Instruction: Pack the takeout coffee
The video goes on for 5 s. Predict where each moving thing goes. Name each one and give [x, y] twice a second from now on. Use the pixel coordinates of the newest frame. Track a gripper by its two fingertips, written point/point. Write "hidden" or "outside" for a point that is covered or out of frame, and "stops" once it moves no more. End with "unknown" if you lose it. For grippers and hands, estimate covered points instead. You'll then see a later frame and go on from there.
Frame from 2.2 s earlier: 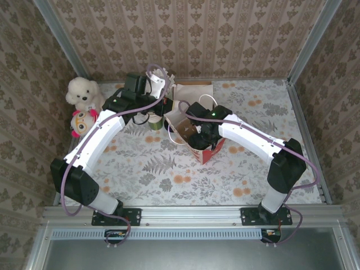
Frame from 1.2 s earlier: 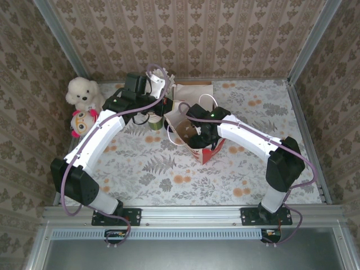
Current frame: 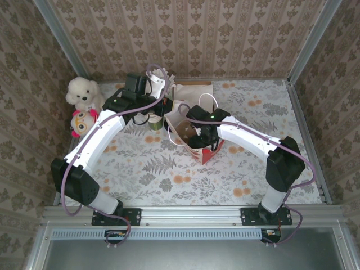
robot's right gripper: [196, 150]/[211, 143] [196, 150]/[211, 143] [189, 144]/[205, 137] [192, 143]/[207, 137] [190, 137]/[206, 130] [193, 136]/[209, 129] [197, 144]/[212, 135] [198, 147]/[212, 138] [198, 147]/[213, 139] [200, 146]/[214, 137] [200, 145]/[214, 136]

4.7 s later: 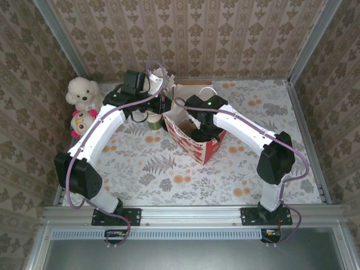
robot's right gripper: [200, 145]/[214, 136] [200, 145]/[214, 136] [200, 145]/[213, 135] [199, 144]/[212, 135] [198, 144]/[211, 135] [198, 144]/[211, 135] [198, 144]/[211, 135] [197, 144]/[210, 134] stops

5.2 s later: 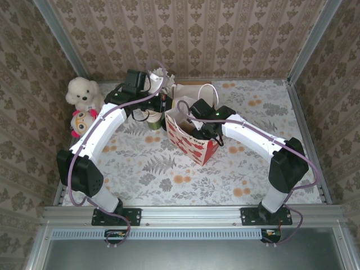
robot's right gripper: [195, 143]/[208, 134] [196, 145]/[209, 136] [196, 148]/[209, 139] [196, 148]/[210, 141] [196, 149]/[210, 141] [197, 149]/[210, 141] [197, 149]/[210, 142] [196, 149]/[210, 141] [196, 149]/[211, 142] [195, 147]/[210, 141] [194, 147]/[213, 140]

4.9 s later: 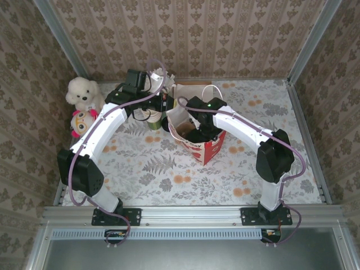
coffee cup with black lid: [201, 139] [201, 139] [201, 140] [201, 140] [201, 140] [201, 140] [201, 139] [201, 139] [201, 138] [208, 137] [211, 132]
robot's left gripper: [175, 104]/[175, 104] [175, 104]/[175, 104] [175, 103]/[175, 103] [174, 103]/[174, 103] [173, 103]/[173, 103] [172, 102]/[172, 102] [172, 102]/[172, 102] [172, 101]/[172, 101] [172, 103]/[172, 103] [167, 103]/[178, 102] [138, 109]/[155, 102]
robot's right gripper: [194, 147]/[213, 140] [193, 145]/[212, 137] [188, 135]/[206, 124] [187, 129]/[205, 117] [188, 122]/[207, 110] [208, 118]/[230, 111] [215, 123]/[231, 130] [215, 125]/[221, 128] [216, 125]/[216, 125] [224, 121]/[224, 121] [232, 110]/[232, 110]

